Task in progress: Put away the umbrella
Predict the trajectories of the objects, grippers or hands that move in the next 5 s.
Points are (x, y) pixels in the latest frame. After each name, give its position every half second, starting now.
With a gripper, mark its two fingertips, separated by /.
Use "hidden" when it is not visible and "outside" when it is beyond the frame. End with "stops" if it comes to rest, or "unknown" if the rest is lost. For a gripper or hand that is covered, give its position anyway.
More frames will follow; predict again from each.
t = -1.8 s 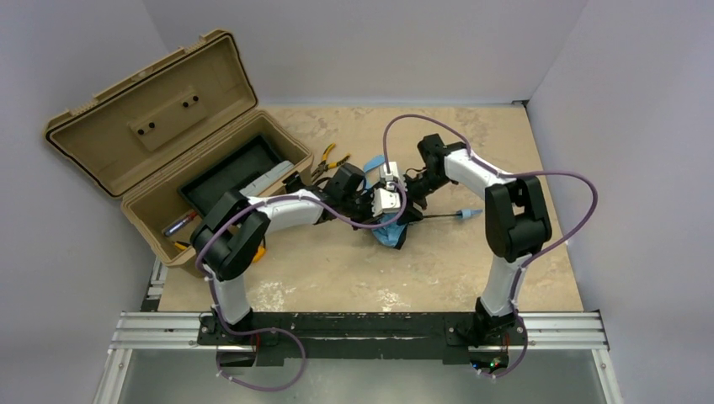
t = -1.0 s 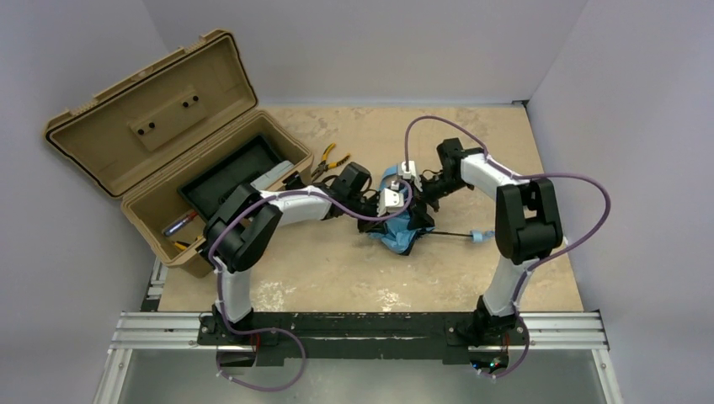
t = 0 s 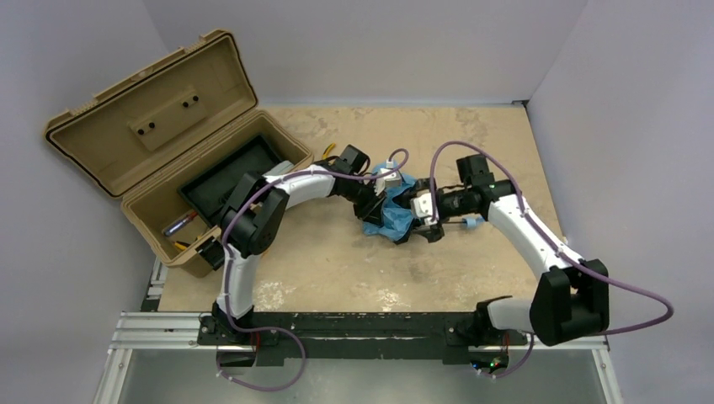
robot's left gripper: (381, 224)/(382, 226) (383, 229)/(384, 230) (382, 228)/(383, 228) (374, 214)/(381, 217) (338, 200)/(357, 218) (362, 220)/(369, 252) (354, 205)/(369, 229) (358, 162)/(375, 167) (360, 187)/(372, 190) (363, 190)/(373, 193) (366, 190)/(368, 190)
robot's right gripper: (412, 230)/(404, 194) (398, 232)/(389, 200) (393, 231)/(390, 217) (395, 228)/(393, 221) (402, 234)/(400, 227) (401, 237)/(399, 231) (400, 238)/(398, 232) (400, 237)/(398, 231) (400, 238)/(398, 231) stops

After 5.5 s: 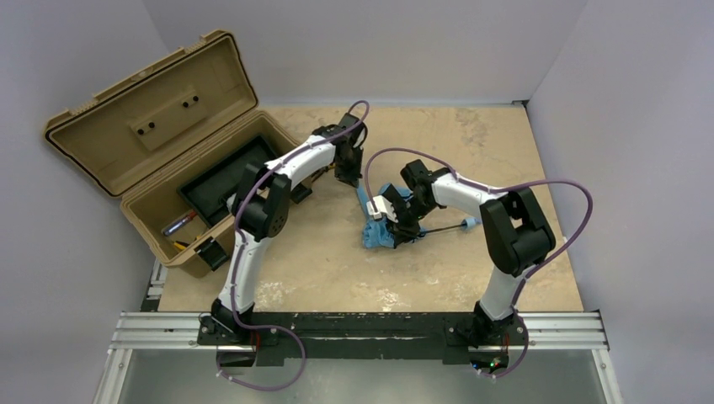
light blue folding umbrella: (400, 220) (400, 220) (400, 220) (399, 222) (398, 222) (397, 224) (398, 228) (396, 222) (382, 208) stops
robot's left gripper: (356, 185)/(358, 185) (360, 168)/(366, 168) (316, 121)/(341, 124) (329, 200)/(344, 234) (362, 217)/(366, 250) (375, 221)/(376, 253) (375, 232)/(375, 247) (369, 230)/(370, 237) (362, 224)/(364, 231) stops
robot's right gripper: (396, 247)/(393, 240) (395, 248)/(393, 242) (395, 248)/(393, 242) (393, 248)/(391, 243) (392, 249)/(390, 244) (390, 251)/(389, 246) (389, 251)/(388, 246) (393, 235)/(390, 221) (405, 214)/(400, 188) (397, 229)/(385, 196) (383, 227)/(369, 198)

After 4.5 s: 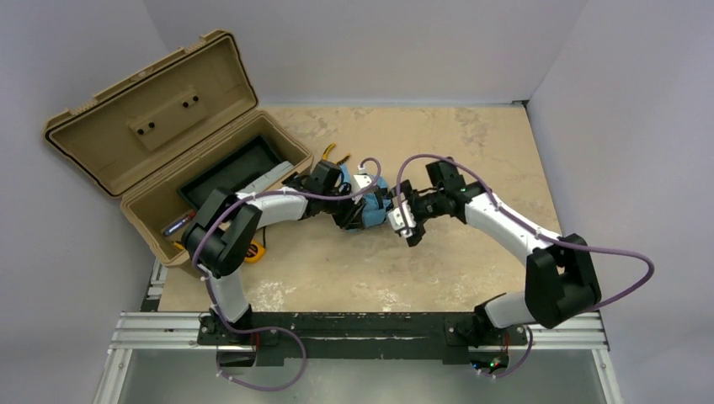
light blue folding umbrella: (377, 203) (380, 204) (381, 203) (385, 205) (398, 218) (408, 229) (400, 233) (392, 237) (385, 240) (387, 240) (392, 240)
robot's left gripper: (361, 222)/(364, 227) (364, 222)/(366, 226) (366, 222)/(368, 226) (360, 212)/(370, 220) (341, 206)/(357, 211) (353, 235)/(371, 230) (370, 227)/(371, 226) (375, 223)/(376, 222) (373, 215)/(373, 214) (357, 213)/(371, 209) (317, 183)/(342, 180)
robot's right gripper: (395, 230)/(382, 198) (382, 227)/(368, 199) (376, 220)/(370, 209) (382, 226)/(376, 216) (401, 239)/(396, 227) (407, 250)/(401, 238) (403, 251)/(398, 240) (391, 260)/(386, 252) (384, 265)/(380, 258) (385, 263)/(381, 256) (391, 260)/(387, 253)

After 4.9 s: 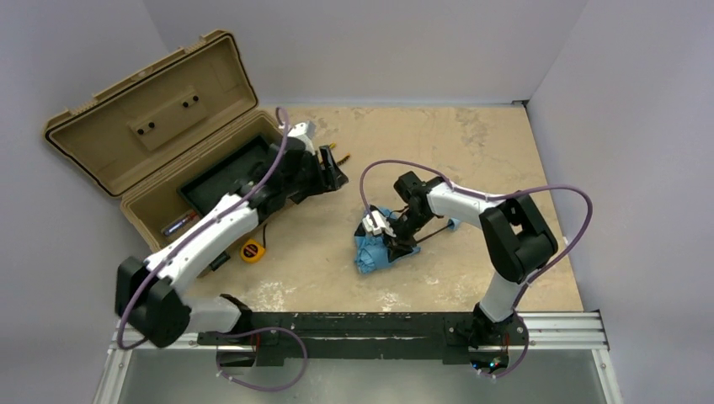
light blue folding umbrella: (392, 240) (395, 241) (396, 241) (399, 240) (403, 234) (405, 225) (402, 219) (402, 218) (399, 217) (403, 225) (404, 227)
robot's left gripper: (327, 182)/(346, 179) (349, 228)/(364, 261) (377, 232)/(380, 267) (380, 242)/(380, 268) (382, 242)/(383, 248) (378, 234)/(380, 240) (384, 234)/(386, 236) (386, 236)/(388, 237) (377, 230)/(384, 231) (354, 201)/(363, 211) (353, 231)/(358, 250)
robot's right gripper: (390, 260)/(387, 253) (392, 260)/(389, 254) (393, 261)/(390, 256) (392, 259)/(390, 254) (405, 244)/(402, 231) (426, 220)/(421, 185) (409, 243)/(395, 211) (399, 241)/(388, 214) (388, 232)/(384, 221) (392, 238)/(389, 227) (388, 238)/(386, 227)

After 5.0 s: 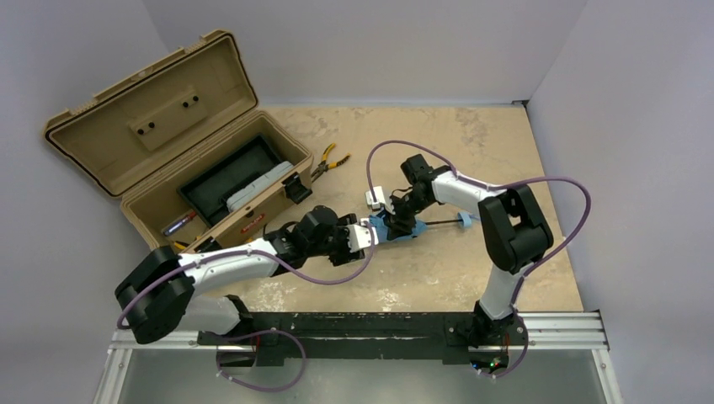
light blue folding umbrella: (404, 228) (403, 229) (402, 229) (402, 230) (403, 231) (403, 231) (409, 226) (414, 220) (415, 218) (407, 215) (406, 217)
robot's left gripper: (354, 231)/(358, 251) (371, 225)/(373, 246) (374, 224)/(374, 244) (371, 222)/(371, 245) (368, 216)/(370, 248) (373, 231)/(374, 244) (377, 229)/(378, 242) (379, 227)/(381, 239) (379, 228)/(382, 237) (382, 231)/(387, 236) (384, 238)/(389, 241)
robot's right gripper: (388, 238)/(386, 228) (386, 240)/(383, 230) (386, 241)/(383, 232) (386, 243)/(383, 234) (386, 244)/(383, 235) (386, 244)/(383, 236) (391, 241)/(389, 232) (415, 223)/(412, 202) (432, 236)/(424, 201) (410, 236)/(400, 204) (403, 236)/(395, 216)

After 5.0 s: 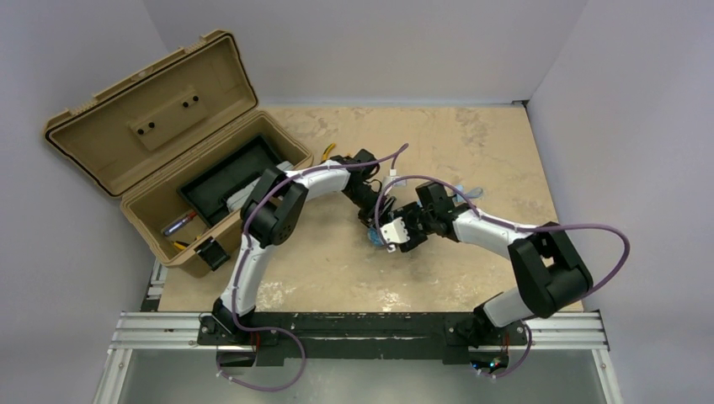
robot's left gripper: (384, 239)/(389, 241) (377, 228)/(384, 231) (366, 203)/(374, 208) (353, 222)/(361, 225) (363, 228)/(372, 230) (373, 233)/(383, 231) (375, 237)/(383, 233) (380, 233)/(389, 228) (383, 233)/(385, 232) (386, 229)/(386, 229) (387, 227)/(387, 227)
robot's right gripper: (402, 235)/(395, 217) (396, 223)/(394, 217) (394, 223)/(392, 216) (394, 223)/(392, 216) (394, 223)/(392, 216) (394, 223)/(392, 215) (394, 222)/(392, 215) (395, 223)/(394, 216) stops

